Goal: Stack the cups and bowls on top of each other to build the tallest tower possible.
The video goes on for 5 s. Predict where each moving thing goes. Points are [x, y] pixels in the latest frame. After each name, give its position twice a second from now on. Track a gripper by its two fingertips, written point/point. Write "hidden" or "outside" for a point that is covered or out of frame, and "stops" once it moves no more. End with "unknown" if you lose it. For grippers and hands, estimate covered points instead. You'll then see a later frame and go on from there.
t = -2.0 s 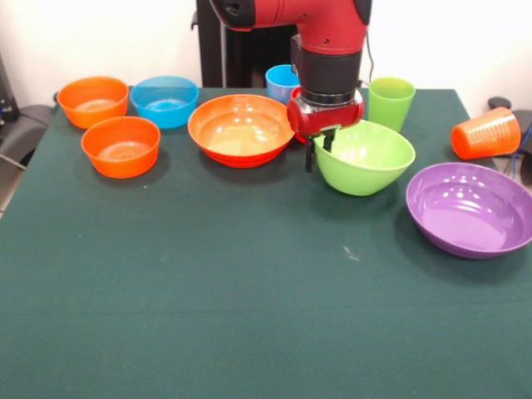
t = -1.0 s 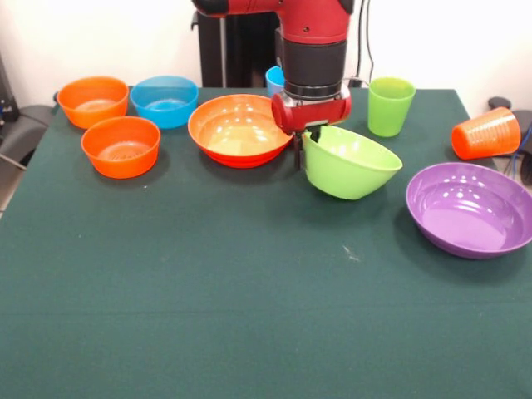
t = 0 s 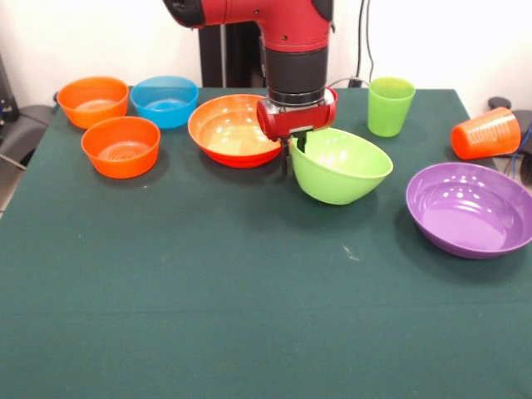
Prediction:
green bowl: [341, 165] [340, 166] [340, 167] [341, 169] [338, 172] [337, 174] [337, 176] [336, 177] [336, 177] [336, 178] [328, 180]
gripper: [298, 173]/[297, 173] [297, 175]/[297, 175] [297, 175]/[296, 175] [298, 180]/[297, 180] [298, 188]/[297, 188] [295, 192]/[295, 192] [298, 199]/[298, 199] [298, 202]/[298, 202] [298, 202]/[297, 202] [299, 202]/[298, 202] [289, 200]/[288, 200]

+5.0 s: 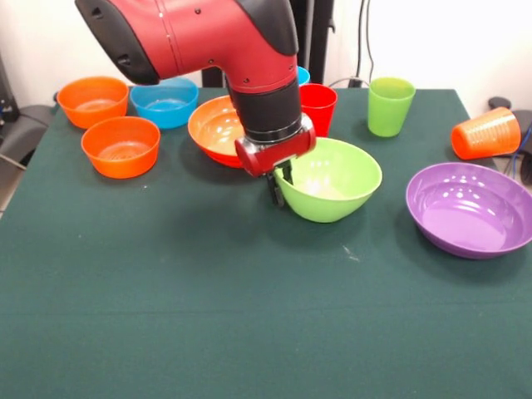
green bowl: [328, 180] [314, 188] [313, 190] [305, 194] [287, 201] [272, 205] [266, 209] [266, 209] [263, 209] stops
gripper: [290, 199]/[290, 199] [277, 210]/[276, 211] [275, 214]/[275, 214] [269, 219]/[269, 219] [253, 225]/[253, 226] [235, 230]/[235, 230] [239, 226]/[215, 243] [228, 233]/[204, 249] [225, 232]/[200, 249] [218, 227]/[194, 243] [215, 189]/[191, 205]

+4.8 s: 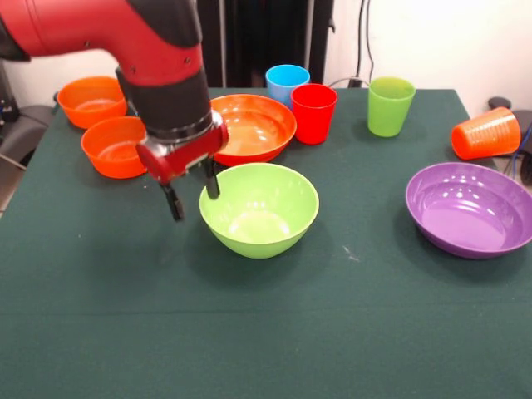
gripper: [215, 202]/[190, 218] [222, 158]/[200, 173] [230, 135]/[210, 149] [232, 133]/[213, 147] [230, 131]/[211, 146] [218, 137]/[198, 151] [222, 156]/[203, 170] [227, 159]/[208, 174] [221, 158]/[202, 172] [214, 155]/[194, 169] [202, 146]/[180, 159]

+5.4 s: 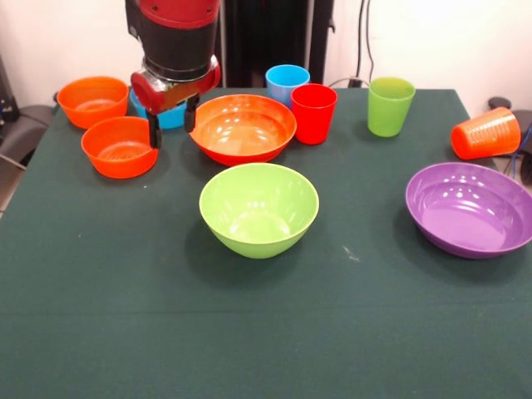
gripper: [189, 131]/[165, 144] [189, 133]/[166, 146] [192, 137]/[169, 150] [195, 130]/[172, 143] [201, 124]/[180, 138] [193, 112]/[171, 124] [185, 101]/[161, 112] [203, 109]/[181, 121] [211, 110]/[190, 122] [214, 104]/[193, 116] [218, 109]/[197, 122]

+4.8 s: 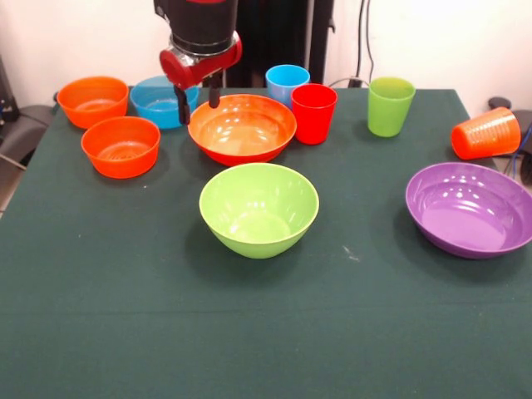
gripper: [215, 108]/[195, 120] [226, 113]/[206, 126] [231, 114]/[212, 128] [233, 114]/[214, 128] [235, 120]/[216, 133] [237, 124]/[218, 137] [235, 131]/[215, 145] [237, 140]/[217, 154] [243, 143]/[224, 157] stops

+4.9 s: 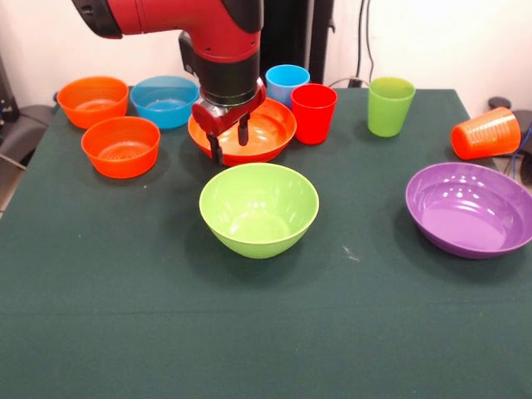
wide orange bowl: [242, 131] [242, 131] [242, 131] [242, 131] [242, 131] [242, 131] [242, 131] [242, 131] [241, 131] [239, 130] [231, 128]
gripper: [244, 145]/[226, 159] [240, 146]/[222, 160] [237, 151]/[219, 165] [235, 153]/[219, 168] [242, 156]/[226, 171] [242, 160]/[227, 175] [247, 165]/[232, 180] [245, 165]/[230, 179] [235, 165]/[231, 169] [235, 165]/[231, 168] [219, 155]/[215, 158]

